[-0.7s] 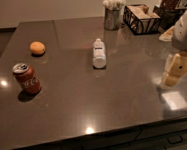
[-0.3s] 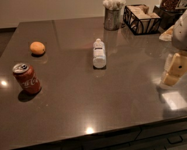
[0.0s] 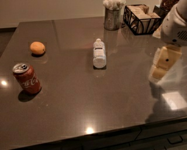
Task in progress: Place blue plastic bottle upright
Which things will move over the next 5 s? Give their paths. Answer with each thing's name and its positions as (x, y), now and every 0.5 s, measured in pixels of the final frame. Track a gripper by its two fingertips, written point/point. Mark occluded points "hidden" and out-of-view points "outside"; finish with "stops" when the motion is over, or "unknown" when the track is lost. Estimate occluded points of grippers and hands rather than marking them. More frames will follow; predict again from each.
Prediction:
clear plastic bottle with blue-white label: (99, 54) (99, 54) (99, 54) (99, 54) (99, 54) (99, 54) (99, 54) (99, 54) (100, 53) (99, 50) (98, 47)
robot gripper: (153, 80)/(153, 36) (127, 66)/(137, 32) (108, 56)/(129, 32) (93, 50)/(124, 36) (87, 47)/(121, 38) (86, 46)/(120, 40) (86, 47)/(120, 43) (88, 49)/(118, 46) (90, 50)/(111, 47) (90, 48)/(104, 46) (88, 45)/(100, 40)

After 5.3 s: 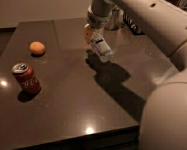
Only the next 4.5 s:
clear plastic bottle with blue-white label: (99, 45) (98, 44) (96, 40) (93, 36) (92, 34) (94, 37) (97, 39) (98, 41) (99, 43) (99, 44)
robot gripper: (87, 42)/(98, 37) (85, 42)/(94, 32) (83, 38)/(92, 26) (82, 34)/(92, 19) (82, 33)/(92, 18) (85, 36)/(95, 20) (88, 38)/(98, 23) (90, 39)/(101, 25) (91, 41)/(103, 27) (90, 42)/(103, 28)

